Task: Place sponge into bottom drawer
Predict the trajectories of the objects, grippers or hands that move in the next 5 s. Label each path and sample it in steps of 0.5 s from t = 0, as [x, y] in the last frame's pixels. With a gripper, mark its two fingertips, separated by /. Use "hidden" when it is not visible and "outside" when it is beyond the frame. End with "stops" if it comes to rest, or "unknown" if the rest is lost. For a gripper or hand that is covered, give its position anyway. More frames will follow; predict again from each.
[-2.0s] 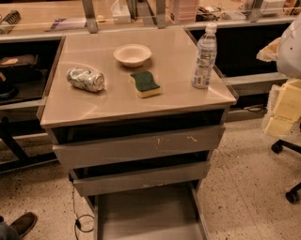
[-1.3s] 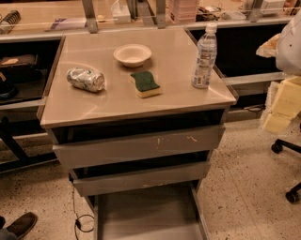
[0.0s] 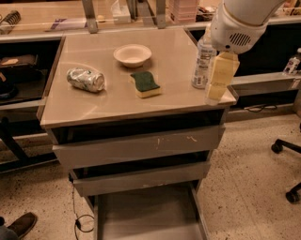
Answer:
robot gripper with yellow fingers: [211, 103]/[207, 33] [199, 98]/[195, 33] [184, 94]/[182, 35] [172, 92]/[170, 38] [165, 92]/[162, 42] [159, 90]/[157, 43] [150, 90]/[148, 48] [149, 93]/[146, 53] [148, 96]/[145, 58] [149, 98]/[145, 62] [150, 100]/[145, 65]

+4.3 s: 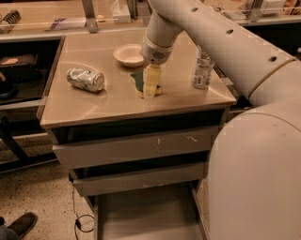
green and yellow sponge: [145, 84] [145, 84] [145, 84] [145, 84] [145, 85] [144, 86] [145, 87] [147, 89] [149, 95] [152, 104] [155, 113]
robot gripper with yellow fingers: [148, 97]/[145, 61] [149, 99]/[145, 64] [151, 101]/[145, 67] [151, 102]/[145, 70] [149, 100]/[145, 75] [148, 97]/[144, 79] [149, 99]/[145, 80] [151, 101]/[147, 82] [152, 108]/[149, 88] [154, 118]/[152, 96] [156, 128]/[154, 105]

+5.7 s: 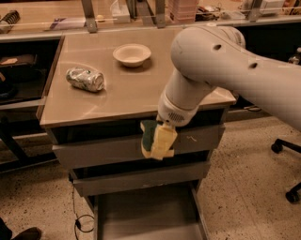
green and yellow sponge: [156, 140] [158, 161] [158, 184] [158, 212] [157, 224] [156, 231] [159, 238] [155, 238] [149, 238] [143, 234] [142, 233]
robot gripper with yellow fingers: [157, 158]/[156, 131] [158, 180]/[158, 153] [156, 202]/[157, 175] [155, 226]/[156, 203] [154, 237]/[155, 217] [154, 238]/[155, 225] [157, 238]/[158, 238] [152, 238]/[154, 237] [144, 238]/[147, 231] [138, 238]/[141, 227] [137, 238]/[140, 227]

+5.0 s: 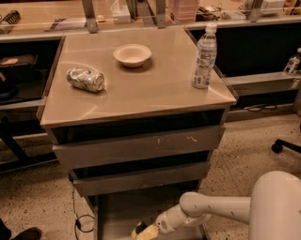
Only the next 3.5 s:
green and yellow sponge: [142, 233] [142, 229] [144, 225] [147, 224] [149, 221] stops
robot gripper with yellow fingers: [137, 238]/[140, 227] [136, 234]/[139, 222] [138, 230]/[141, 219] [140, 227]/[143, 218] [142, 224]/[144, 215] stops

